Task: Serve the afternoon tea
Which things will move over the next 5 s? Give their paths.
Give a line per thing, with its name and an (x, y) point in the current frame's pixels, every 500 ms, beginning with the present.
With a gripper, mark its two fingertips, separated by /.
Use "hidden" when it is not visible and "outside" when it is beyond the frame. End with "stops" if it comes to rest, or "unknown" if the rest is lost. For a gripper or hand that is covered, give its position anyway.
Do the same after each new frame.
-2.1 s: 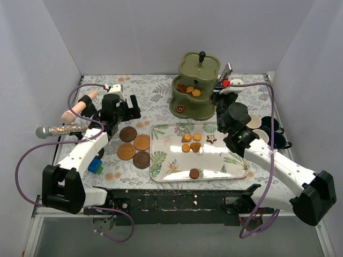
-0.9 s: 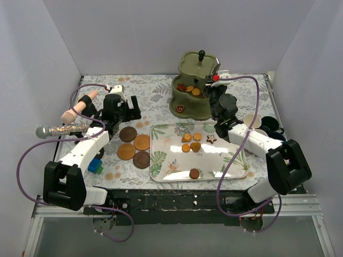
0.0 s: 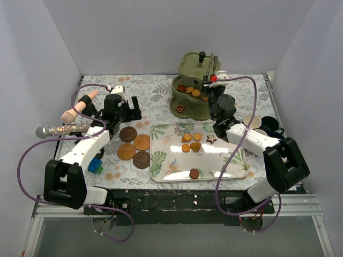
metal tongs: (209, 76) (208, 76) (223, 86) (224, 104) (218, 117) (217, 120) (214, 122) (213, 122) (215, 121) (219, 117) (219, 106)
star cookie: (211, 139) (211, 139) (211, 139) (211, 139) (211, 139) (211, 139) (211, 139) (212, 140) (213, 139) (216, 135) (214, 123)
right gripper: (204, 78)/(213, 79) (203, 78)/(211, 79) (218, 87)/(227, 89) (220, 104)/(228, 106) (215, 116)/(223, 117) (213, 118)/(221, 119) (209, 120)/(218, 122) (209, 120)/(217, 122) (210, 119)/(219, 121) (214, 116)/(222, 117) (214, 107)/(222, 108)

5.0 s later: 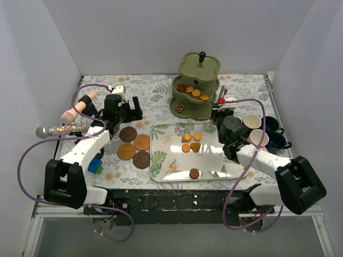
metal tongs: (219, 105) (215, 97) (213, 97) (211, 97) (209, 98) (209, 95) (214, 86) (219, 77) (215, 59) (213, 50) (213, 47)
star cookie: (214, 122) hidden hidden hidden hidden hidden hidden (211, 96) (209, 81) (210, 74) (210, 72)
right gripper: (214, 106)/(222, 107) (211, 100)/(218, 101) (208, 100)/(216, 101) (206, 100)/(214, 102) (204, 101)/(212, 102) (204, 98)/(212, 100) (209, 88)/(217, 90) (213, 78)/(222, 80) (210, 59)/(219, 61) (208, 51)/(217, 53) (208, 49)/(217, 50)

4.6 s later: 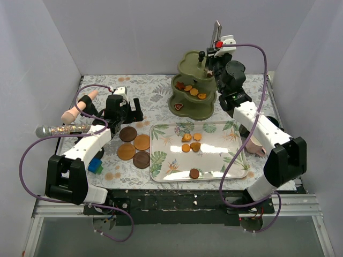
metal tongs: (213, 49) (213, 47) (213, 44) (204, 74) (200, 115) (200, 129) (200, 131) (200, 130) (202, 128) (208, 91) (210, 62)
orange heart cookie: (196, 147) (196, 147) (196, 147) (196, 147) (196, 147) (196, 146) (197, 146) (199, 145) (201, 143) (204, 108) (205, 79)
right gripper: (208, 50)/(217, 52) (207, 48)/(217, 50) (207, 46)/(217, 48) (200, 75)/(209, 76) (197, 116)/(205, 115) (196, 128)/(204, 127) (195, 130)/(203, 129) (196, 129)/(204, 128) (199, 126)/(206, 125) (204, 91)/(212, 91) (205, 62)/(214, 62)

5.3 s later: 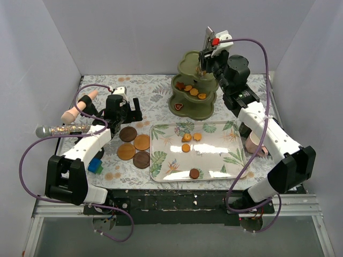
metal tongs: (206, 52) (202, 48) (201, 47) (201, 47) (206, 48) (210, 71) (200, 112) (201, 118) (199, 119) (199, 121) (204, 118)
right gripper: (200, 53)/(210, 53) (198, 48)/(207, 48) (196, 47)/(206, 47) (196, 47)/(206, 47) (200, 49)/(210, 49) (205, 72)/(215, 73) (196, 113)/(204, 113) (197, 117)/(205, 117) (195, 118)/(203, 118) (195, 119)/(203, 119) (200, 117)/(208, 117)

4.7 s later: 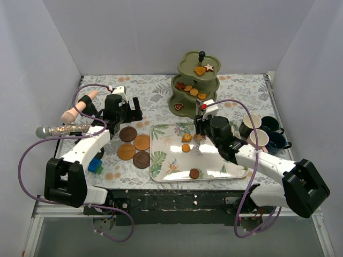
metal tongs: (198, 121) (208, 115) (218, 108) (221, 102) (216, 102) (213, 100) (212, 99) (211, 99) (211, 99) (212, 99) (211, 103)
orange flower cookie: (199, 137) (204, 129) (209, 119) (210, 111) (206, 109) (203, 108) (201, 108) (201, 111) (201, 114) stops
right gripper: (195, 119)/(203, 119) (205, 115)/(212, 116) (214, 108)/(221, 110) (217, 102)/(224, 105) (212, 100)/(219, 104) (209, 100)/(216, 102) (208, 99)/(215, 102) (206, 98)/(214, 101) (207, 98)/(214, 100) (208, 97)/(215, 100) (207, 103)/(216, 106)

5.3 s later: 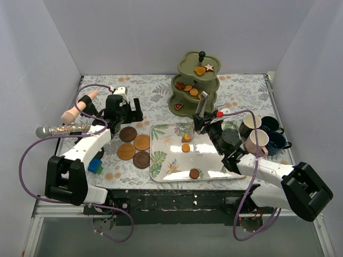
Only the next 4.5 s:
metal tongs: (198, 115) (195, 118) (191, 117) stops
right gripper: (195, 115)/(203, 117) (191, 119)/(200, 120) (188, 117)/(196, 118) stops

